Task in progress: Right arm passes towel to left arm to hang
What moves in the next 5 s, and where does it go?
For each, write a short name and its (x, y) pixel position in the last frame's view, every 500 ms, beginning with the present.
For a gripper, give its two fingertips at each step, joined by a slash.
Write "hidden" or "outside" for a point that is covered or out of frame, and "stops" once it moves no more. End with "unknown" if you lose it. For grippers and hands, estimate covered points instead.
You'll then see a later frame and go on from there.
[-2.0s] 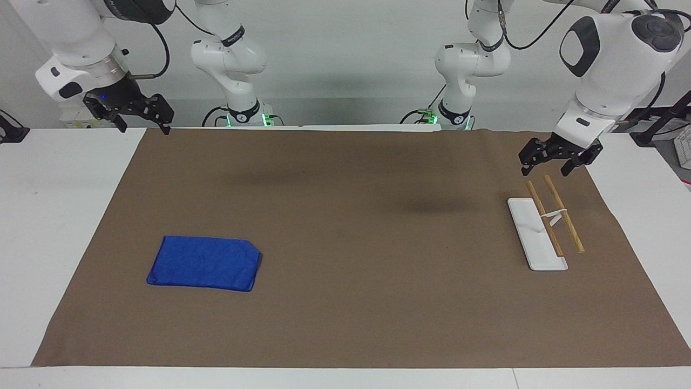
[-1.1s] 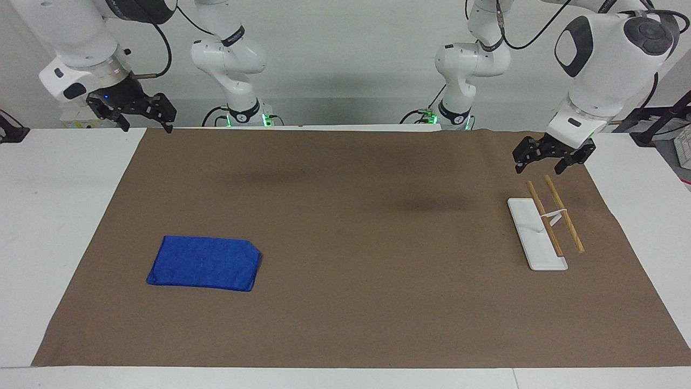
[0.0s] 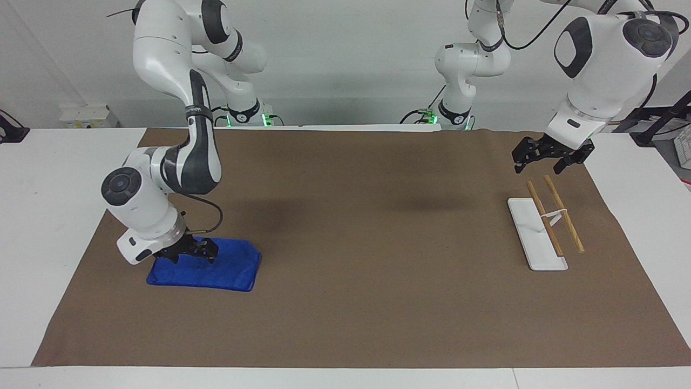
blue towel: (205, 263) (205, 263) (205, 263) (205, 263) (206, 265) (208, 263) (237, 249) (300, 228) (350, 210) (387, 201) (398, 195)
robot's left gripper: (520, 170)/(556, 170) (519, 170)/(555, 170) (519, 170)/(555, 170) (518, 170)/(555, 170) (518, 170)/(554, 170) (518, 170)/(554, 170) (518, 170)/(554, 170) (508, 172)/(540, 169) (474, 174)/(493, 159) (451, 191)/(454, 168) (437, 210)/(435, 187)
robot's right gripper: (177, 260)/(210, 260) (190, 262)/(220, 261) (190, 267)/(219, 267) (191, 269)/(218, 269) (198, 269)/(214, 269) (206, 263)/(208, 263) (222, 247)/(223, 247) (286, 226)/(288, 226) (340, 207)/(341, 207) (375, 198)/(376, 199) (389, 191)/(389, 192)

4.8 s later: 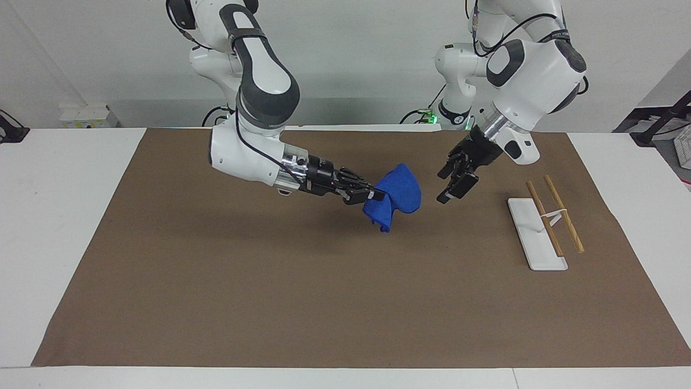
blue towel: (394, 196) (402, 193) (402, 194) (402, 195) (402, 197) (396, 212) (418, 216) (465, 214) (531, 205) (562, 204) (570, 207)
robot's left gripper: (442, 201)/(442, 179) (423, 210)/(421, 187) (418, 211)/(416, 192) (416, 209)/(415, 204) (417, 207)/(417, 206) (417, 204)/(417, 204) (428, 207)/(427, 207) (479, 207)/(479, 206) (561, 192)/(561, 192) (591, 192)/(590, 192) (613, 201)/(613, 200)
robot's right gripper: (382, 194)/(382, 195) (391, 192)/(391, 193) (391, 192)/(391, 193) (391, 192)/(391, 193) (390, 193)/(391, 194) (377, 188)/(386, 201) (278, 207)/(306, 213) (165, 183)/(202, 188) (117, 122)/(158, 127) (120, 126)/(161, 131) (125, 130)/(166, 134)

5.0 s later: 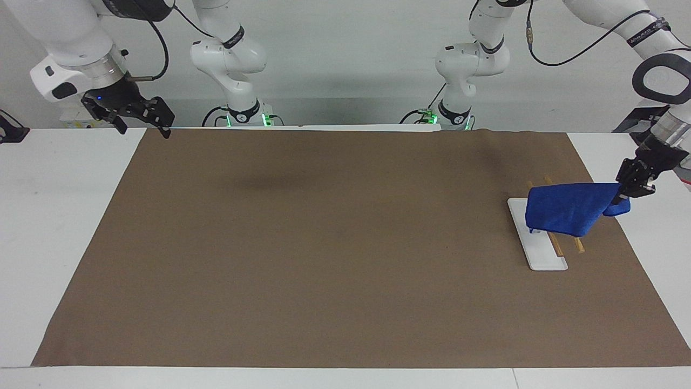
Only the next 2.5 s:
blue towel: (571, 207) (561, 215) (553, 221) stops
robot's left gripper: (614, 201)/(614, 201) (612, 205)/(612, 192) (591, 202)/(611, 190) (542, 190)/(573, 184) (525, 176)/(561, 177) (526, 176)/(563, 177)

